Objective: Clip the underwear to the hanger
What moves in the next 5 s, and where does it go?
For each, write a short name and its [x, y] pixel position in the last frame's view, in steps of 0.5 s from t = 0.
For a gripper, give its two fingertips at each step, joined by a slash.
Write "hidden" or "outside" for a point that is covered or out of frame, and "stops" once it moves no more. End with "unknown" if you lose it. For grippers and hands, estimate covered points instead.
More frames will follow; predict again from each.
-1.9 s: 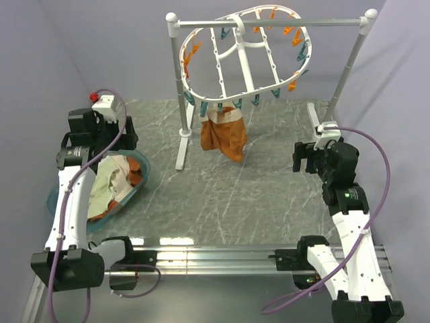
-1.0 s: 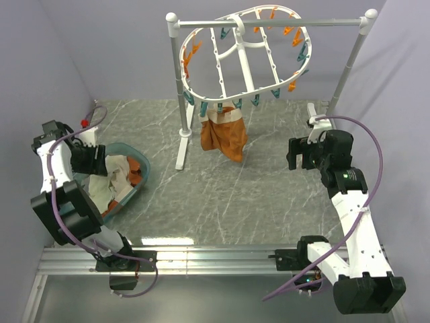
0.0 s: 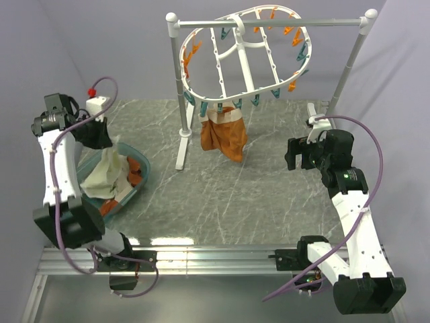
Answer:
pale green underwear: [105, 174] [169, 174] [197, 205] [200, 192] [195, 195] [192, 196] [192, 196] [192, 197] [191, 202] [192, 204] [209, 213]
robot's left gripper: [112, 144]/[112, 144] [159, 162]/[159, 162] [196, 180]/[196, 180] [192, 194]/[192, 194] [178, 200]/[178, 200] [186, 181]/[188, 200] [201, 205]/[200, 223] [214, 217]/[214, 227] [214, 211]/[215, 219] [216, 216]/[216, 216] [233, 190]/[233, 190]
robot's right gripper: [286, 156]/[310, 151] [287, 152]/[310, 146] [283, 154]/[305, 150] [279, 155]/[300, 151] [278, 155]/[298, 151] [278, 157]/[297, 152] [277, 158]/[297, 154] [278, 158]/[298, 154] [279, 159]/[299, 155] [280, 160]/[299, 156] [270, 165]/[285, 157]

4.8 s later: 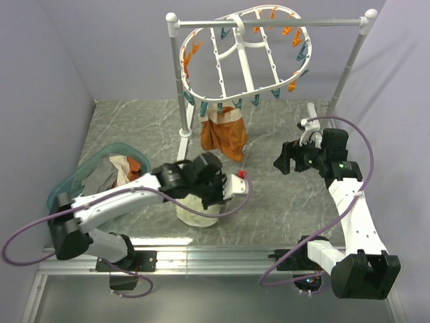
pale green underwear: [198, 207] [230, 225] [229, 230] [226, 231] [226, 231] [243, 214] [264, 192] [271, 188] [271, 188] [273, 188] [275, 193]
robot's left gripper: [225, 203]/[225, 203] [219, 197]/[219, 197] [187, 215]/[187, 215] [191, 207]/[191, 207] [194, 203]/[194, 203] [194, 201]/[194, 201] [203, 188]/[203, 188] [228, 194]/[227, 201] [238, 192]/[235, 202] [245, 192]/[244, 193] [239, 178]/[239, 178]
robot's right gripper: [275, 163]/[292, 157] [268, 174]/[279, 160] [261, 182]/[267, 175] [248, 197]/[255, 195] [246, 212]/[252, 211] [257, 200]/[257, 200] [283, 174]/[283, 174] [284, 181]/[284, 181] [289, 177]/[289, 177] [291, 175]/[291, 175] [309, 174]/[309, 174]

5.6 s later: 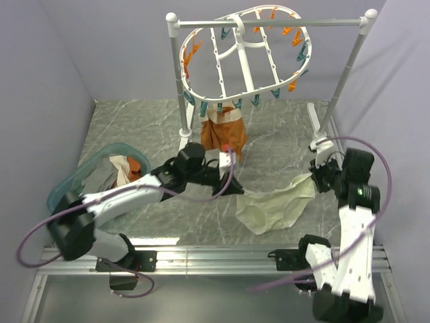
pale green underwear: [277, 207] [272, 196] stops
robot's left gripper: [243, 191]/[243, 191] [244, 181]/[245, 182] [231, 165]/[238, 185] [220, 142]/[232, 165] [245, 122]/[255, 131] [243, 117]/[254, 125] [242, 119]/[253, 128] [246, 110]/[257, 118] [243, 105]/[255, 113] [243, 105]/[254, 113] [237, 105]/[248, 111]
robot's right gripper: [313, 177]/[313, 177] [304, 168]/[307, 168] [299, 157]/[314, 152] [293, 143]/[314, 135] [290, 126]/[307, 119] [267, 110]/[277, 104] [256, 101]/[264, 95] [296, 94]/[306, 90] [306, 82]/[316, 78] [298, 74]/[309, 67] [299, 72]/[299, 72]

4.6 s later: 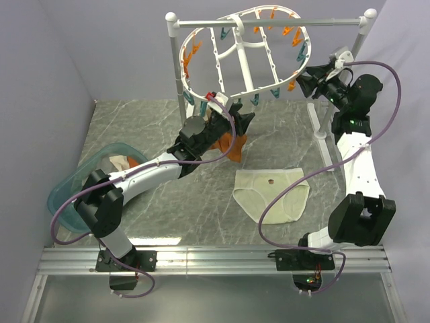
white oval clip hanger: [246, 55] [247, 54] [254, 57] [264, 60] [267, 61] [267, 62] [267, 63] [272, 62] [275, 62] stops
orange underwear with beige waistband: [224, 133] [218, 124] [214, 125] [216, 108] [216, 119] [212, 120] [211, 117] [216, 110] stops
robot's left gripper: [242, 105]/[254, 113] [231, 102]/[242, 108] [212, 91]/[223, 96] [212, 78]/[223, 83] [204, 103]/[218, 113] [264, 107]/[273, 122] [288, 109]/[297, 122] [291, 105]/[301, 115] [301, 108]/[303, 111] [299, 107]/[301, 109] [295, 109]/[297, 112]
robot's right gripper: [295, 75]/[305, 67] [298, 73]/[298, 73] [299, 81]/[299, 81] [298, 95]/[298, 95] [298, 93]/[298, 93] [297, 96]/[297, 96] [295, 100]/[295, 100] [296, 103]/[296, 103] [296, 105]/[296, 105] [302, 108]/[314, 105] [294, 111]/[306, 110]

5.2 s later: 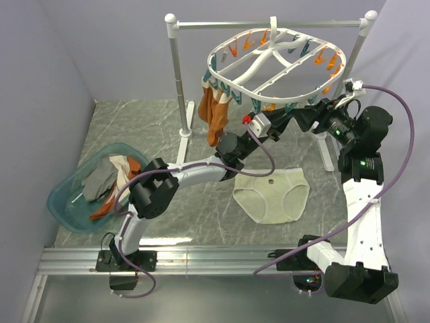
pale green underwear: [271, 194] [271, 194] [271, 194] [271, 194] [271, 194] [271, 194] [264, 194] [240, 192] stops
robot's left gripper: [294, 108]/[297, 110] [294, 109]/[297, 112] [294, 112]/[296, 115] [291, 115]/[294, 119] [264, 133]/[270, 146] [259, 175]/[264, 182] [250, 186]/[255, 192] [215, 187]/[219, 196] [237, 154]/[246, 163] [235, 166]/[244, 173] [245, 172]/[247, 174]
robot's right gripper: [292, 109]/[304, 106] [287, 112]/[300, 104] [281, 112]/[293, 104] [286, 108]/[286, 107] [286, 104]/[288, 103] stops

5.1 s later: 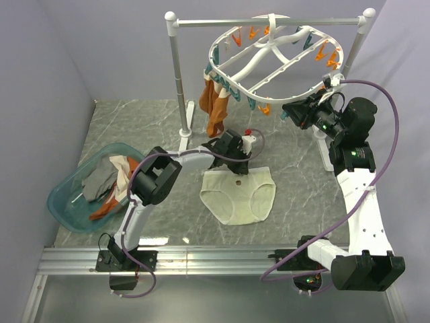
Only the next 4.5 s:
pale green underwear: [238, 195] [235, 200] [236, 202] [235, 203] [234, 201] [236, 201] [228, 205] [231, 204] [232, 201] [230, 200]
robot's left gripper: [247, 173]/[247, 173] [241, 178]/[241, 178] [249, 196]/[249, 196] [247, 172]/[250, 179] [237, 171]/[246, 188] [245, 179]/[248, 187] [237, 188]/[237, 188] [243, 179]/[243, 179] [234, 175]/[238, 193] [237, 163]/[244, 181]

